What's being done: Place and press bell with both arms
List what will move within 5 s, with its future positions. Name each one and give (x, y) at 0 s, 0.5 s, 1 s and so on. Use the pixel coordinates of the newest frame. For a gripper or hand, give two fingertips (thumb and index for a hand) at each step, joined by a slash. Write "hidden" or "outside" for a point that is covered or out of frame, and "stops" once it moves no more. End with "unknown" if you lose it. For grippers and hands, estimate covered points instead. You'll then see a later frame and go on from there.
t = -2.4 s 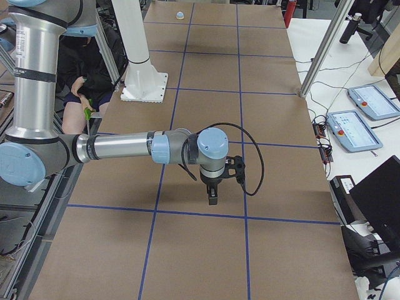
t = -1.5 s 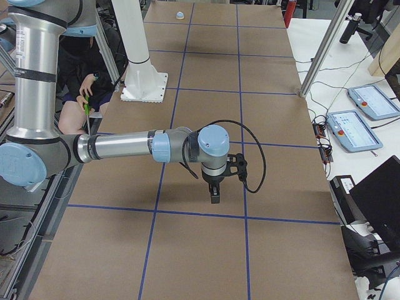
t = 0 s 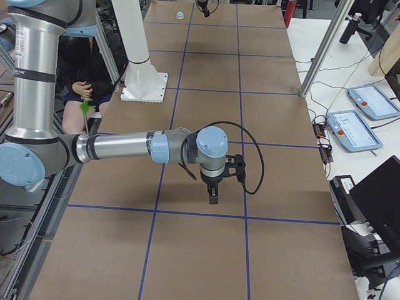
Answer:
robot's left gripper: (200, 6)/(206, 16) (186, 14)/(195, 22) (180, 17)/(190, 22) (176, 17)/(186, 20) (174, 16)/(184, 18) (174, 15)/(184, 16) (174, 16)/(184, 17) (174, 15)/(184, 17) (174, 15)/(184, 16) (176, 14)/(182, 16) (176, 5)/(183, 6)

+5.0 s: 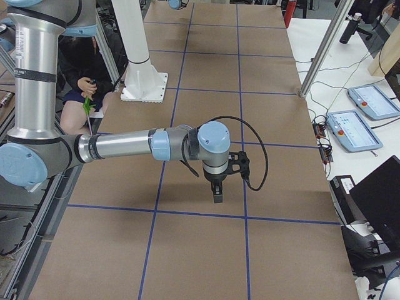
small blue bell: hidden hidden hidden hidden (236, 29) (235, 38) (235, 52) (237, 66) (239, 80) (239, 84) (238, 87)
hand on the left: (93, 82)/(96, 86) (93, 82)/(96, 87) (93, 82)/(96, 87) (92, 82)/(95, 87) (91, 82)/(94, 86) (90, 82)/(93, 87) (91, 80)/(94, 84) (93, 76)/(96, 80) (95, 73)/(98, 76) (89, 78)/(92, 82) (82, 85)/(84, 90)
hand on the right: (91, 98)/(86, 99) (91, 98)/(86, 99) (91, 98)/(86, 99) (91, 98)/(86, 100) (90, 99)/(85, 100) (89, 99)/(84, 100) (85, 99)/(80, 101) (78, 101)/(73, 103) (72, 102)/(66, 104) (76, 102)/(71, 105) (83, 103)/(77, 105)
robot's left gripper: (176, 4)/(183, 6) (175, 1)/(181, 5) (186, 8)/(193, 13) (212, 12)/(217, 18) (231, 22)/(235, 29) (237, 37)/(238, 43) (237, 54)/(236, 59) (241, 71)/(240, 76) (244, 81)/(243, 87) (243, 85)/(242, 91) (242, 87)/(241, 93)

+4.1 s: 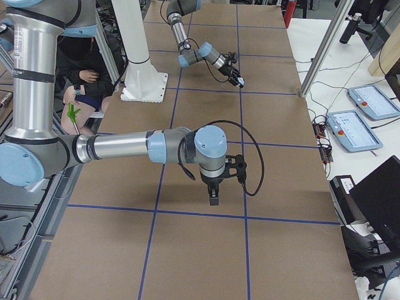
small blue bell: (239, 82) (238, 85) (237, 87) (235, 89) (234, 90) (233, 91) (233, 91) (233, 91) hidden hidden (233, 91)
hand on the left: (96, 73)/(99, 75) (88, 79)/(91, 83) (81, 85)/(84, 90) (81, 85)/(83, 90) (80, 86)/(83, 90) (80, 86)/(82, 90) (80, 86)/(82, 90) (80, 86)/(82, 89) outside outside (81, 86)/(84, 90)
hand on the right: (71, 102)/(65, 104) (77, 103)/(72, 105) (83, 103)/(78, 105) (83, 103)/(78, 105) (84, 103)/(78, 105) (84, 103)/(78, 104) (84, 103)/(78, 104) (84, 103)/(78, 104) outside outside (84, 103)/(78, 104)
robot's left gripper: (244, 82)/(243, 88) (243, 86)/(242, 91) (242, 87)/(241, 93) (241, 87)/(240, 93) (240, 88)/(238, 95) (241, 84)/(239, 93) (255, 73)/(252, 81) (267, 55)/(264, 63) (264, 38)/(260, 46) (255, 23)/(251, 30) (245, 6)/(241, 12)
robot's right gripper: (213, 178)/(214, 201) (212, 178)/(214, 201) (212, 178)/(214, 201) (212, 178)/(214, 201) (212, 178)/(214, 201) (214, 177)/(216, 199) (217, 173)/(220, 195) (226, 162)/(230, 183) (250, 130)/(255, 147) (255, 96)/(257, 110) (252, 78)/(252, 89)

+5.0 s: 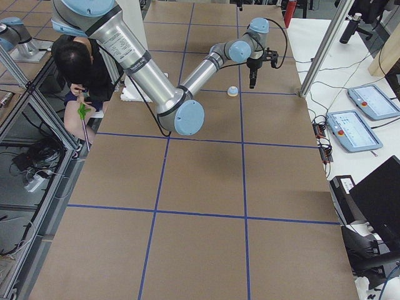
hand on the left: (81, 86)/(84, 90) (81, 86)/(84, 90) (81, 86)/(84, 89) (82, 87)/(85, 90) (81, 87)/(84, 90) (78, 86)/(81, 90) (78, 86)/(81, 90) (78, 86)/(81, 91) (80, 97)/(80, 103) (84, 106)/(82, 114) (89, 111)/(88, 117)
hand on the right: (84, 103)/(78, 104) (84, 103)/(78, 104) (84, 103)/(78, 104) (84, 103)/(78, 104) (84, 103)/(78, 104) (84, 103)/(78, 104) (84, 103)/(78, 104) (84, 103)/(78, 104) (84, 103)/(85, 107) (86, 104)/(90, 110) (87, 107)/(90, 112)
robot's left gripper: (244, 5)/(241, 11) outside/(228, 0) outside stops
robot's right gripper: (252, 78)/(252, 89) (247, 84)/(247, 85) (246, 82)/(246, 82) (241, 81)/(241, 81) (237, 85)/(237, 85) (236, 87)/(236, 87) (235, 88)/(235, 88) (233, 89)/(233, 89) (238, 83)/(238, 83) (245, 81)/(244, 87) (240, 99)/(243, 112)

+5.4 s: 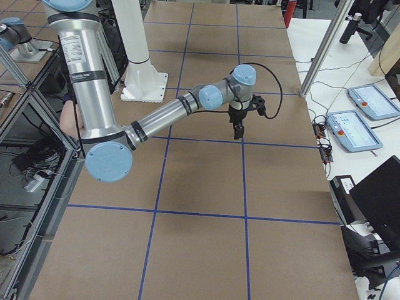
hand on the left: outside outside (78, 84)/(80, 86) (67, 44)/(72, 39) (71, 45)/(73, 40) (75, 46)/(74, 40) (78, 50)/(75, 44) (80, 52)/(75, 46) (79, 51)/(74, 46) (77, 51)/(72, 45) (76, 50)/(71, 45)
hand on the right: outside outside (86, 109)/(91, 117) (86, 109)/(89, 117) (85, 108)/(89, 117) (85, 108)/(89, 117) (85, 108)/(89, 117) (86, 108)/(90, 117) (86, 104)/(90, 112) (85, 94)/(85, 100) (84, 89)/(82, 94)
robot's right gripper: (232, 123)/(236, 138) (219, 157)/(224, 176) (204, 179)/(206, 201) (202, 193)/(204, 215) (207, 195)/(210, 218) (215, 190)/(218, 213) stops

